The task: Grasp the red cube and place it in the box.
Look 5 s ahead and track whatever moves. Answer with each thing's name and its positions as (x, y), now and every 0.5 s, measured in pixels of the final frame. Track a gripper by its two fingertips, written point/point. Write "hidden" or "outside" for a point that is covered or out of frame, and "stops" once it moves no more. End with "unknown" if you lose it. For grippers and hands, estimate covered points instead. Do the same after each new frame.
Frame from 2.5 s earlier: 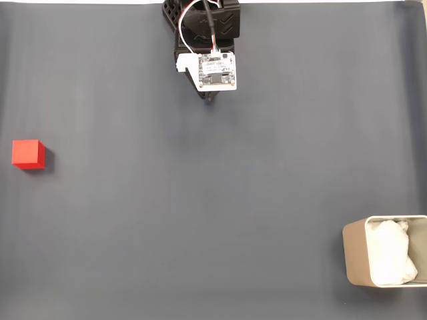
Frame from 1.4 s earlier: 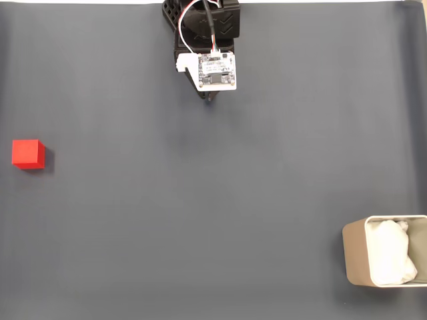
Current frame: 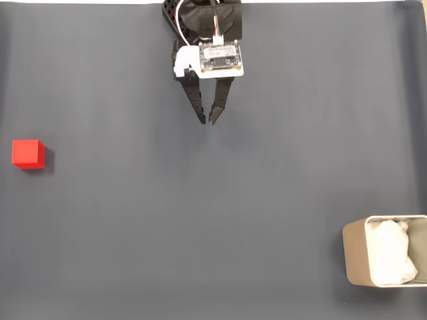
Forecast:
black robot gripper: (204, 123)/(211, 124) (180, 125)/(188, 128) (156, 127)/(165, 131) (120, 127)/(128, 133) (75, 125)/(83, 134) (30, 124)/(37, 135) (20, 124)/(35, 143) (18, 125)/(43, 153) (17, 125)/(52, 163) (17, 130)/(57, 170) (15, 130)/(56, 171)

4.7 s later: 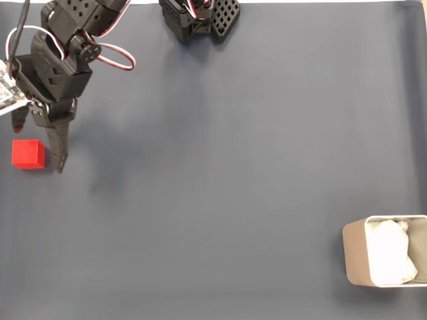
red cube: (28, 154) (28, 154) (28, 154) (28, 158) (29, 165) (29, 172) (30, 179) (34, 187) (37, 192) (37, 192) (31, 193)
black robot gripper: (17, 132)/(59, 173) (14, 128)/(53, 170) (21, 134)/(63, 174) (28, 143)/(71, 182) (28, 152)/(72, 191) (26, 159)/(69, 199) (23, 167)/(66, 207) (23, 176)/(67, 216) (26, 182)/(70, 222) (28, 181)/(67, 217) (29, 182)/(48, 206)

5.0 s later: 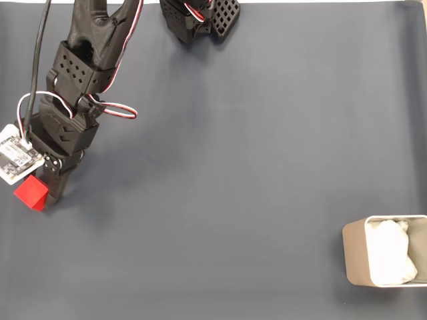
red cube: (31, 193) (31, 195) (68, 227) (170, 242) (273, 229) (333, 221) (366, 223) (399, 226) (410, 232) (407, 240) (402, 247)
black robot gripper: (29, 182)/(48, 206) (28, 185)/(47, 209) (59, 217)/(89, 238) (152, 239)/(192, 249) (252, 234)/(293, 226) (313, 229)/(350, 211) (346, 233)/(381, 213) (380, 237)/(411, 214) (392, 243)/(422, 220) (388, 251)/(418, 228) (382, 257)/(413, 234)

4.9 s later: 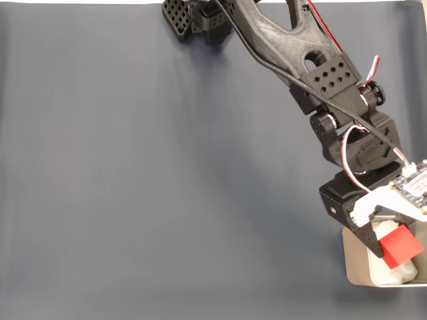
red cube: (402, 247) (403, 248) (404, 248) (391, 256) (382, 262) stops
black robot gripper: (382, 257)/(412, 234) (383, 258)/(413, 235) (385, 259)/(415, 235) (387, 259)/(422, 229) (388, 260)/(426, 225) (389, 260)/(426, 224) (350, 237)/(380, 208) (284, 197)/(304, 182) (217, 158)/(227, 156) (203, 120)/(210, 122) (201, 98)/(207, 100)

